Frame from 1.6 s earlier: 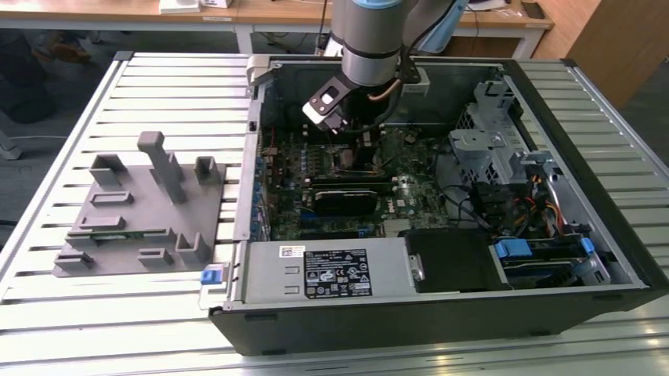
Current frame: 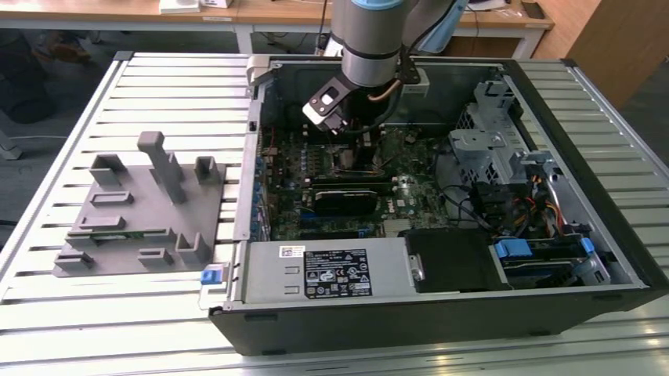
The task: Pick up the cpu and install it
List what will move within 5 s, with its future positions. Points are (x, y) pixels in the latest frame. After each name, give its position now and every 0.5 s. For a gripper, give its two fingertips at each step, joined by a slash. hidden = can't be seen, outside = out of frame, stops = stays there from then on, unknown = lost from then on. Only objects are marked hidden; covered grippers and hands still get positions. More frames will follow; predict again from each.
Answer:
gripper: (356, 173)/(353, 153) (357, 172)/(353, 152) (356, 167)/(354, 151) (356, 162)/(355, 154) (356, 157)/(356, 157) (356, 156)/(356, 156) (356, 154)/(356, 154) (357, 152)/(356, 151) (357, 150)/(357, 149) stops

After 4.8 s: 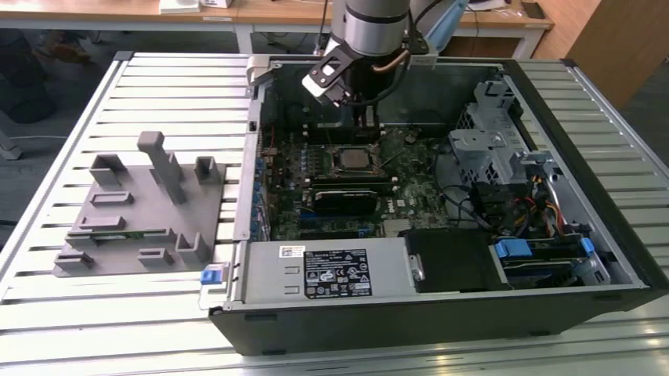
gripper: (357, 146)/(357, 146) (358, 142)/(358, 141) (359, 134)/(359, 134) (360, 130)/(360, 129) (361, 133)/(361, 133) (362, 136)/(362, 136) (375, 136)/(375, 136) (384, 135)/(384, 135) (389, 134)/(389, 134) (392, 133)/(392, 133) (395, 133)/(395, 133)

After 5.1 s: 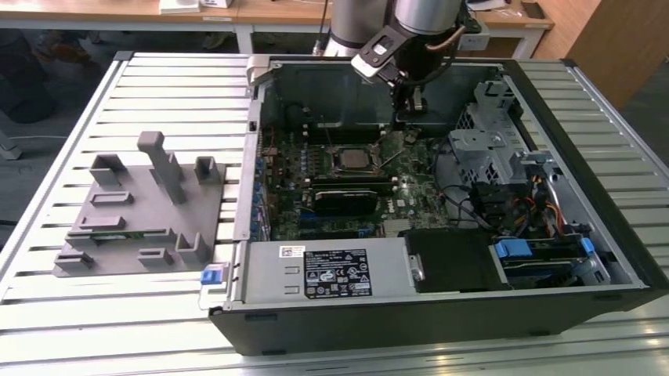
gripper: (396, 133)/(396, 133) (401, 133)/(401, 133) (406, 134)/(406, 134) (412, 135)/(411, 135) (413, 138)/(413, 138) (412, 142)/(412, 141) (409, 143)/(409, 143) (408, 143)/(408, 143) (404, 142)/(404, 141) (394, 141)/(394, 141) (387, 142)/(387, 142)

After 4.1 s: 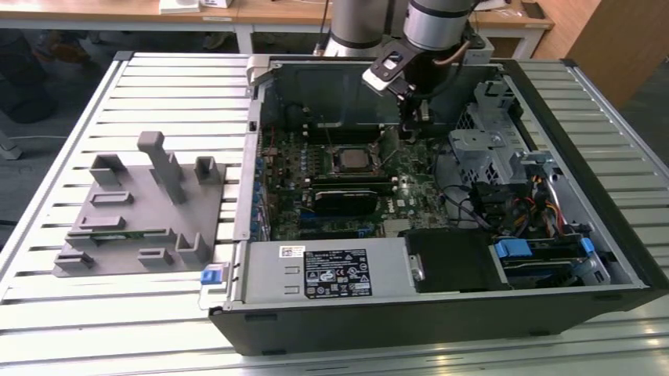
metal CPU socket cover: (389, 148) (386, 147) (383, 146) (380, 145) (376, 145) (369, 149) (359, 156) stops
gripper: (402, 142)/(402, 141) (392, 141)/(392, 141) (387, 142)/(387, 142) (386, 142)/(386, 142) (386, 143)/(385, 142) (384, 143)/(384, 143) (382, 143)/(382, 143) (376, 146)/(376, 146) (366, 149)/(366, 148) (358, 150)/(358, 149) (352, 152)/(352, 151)

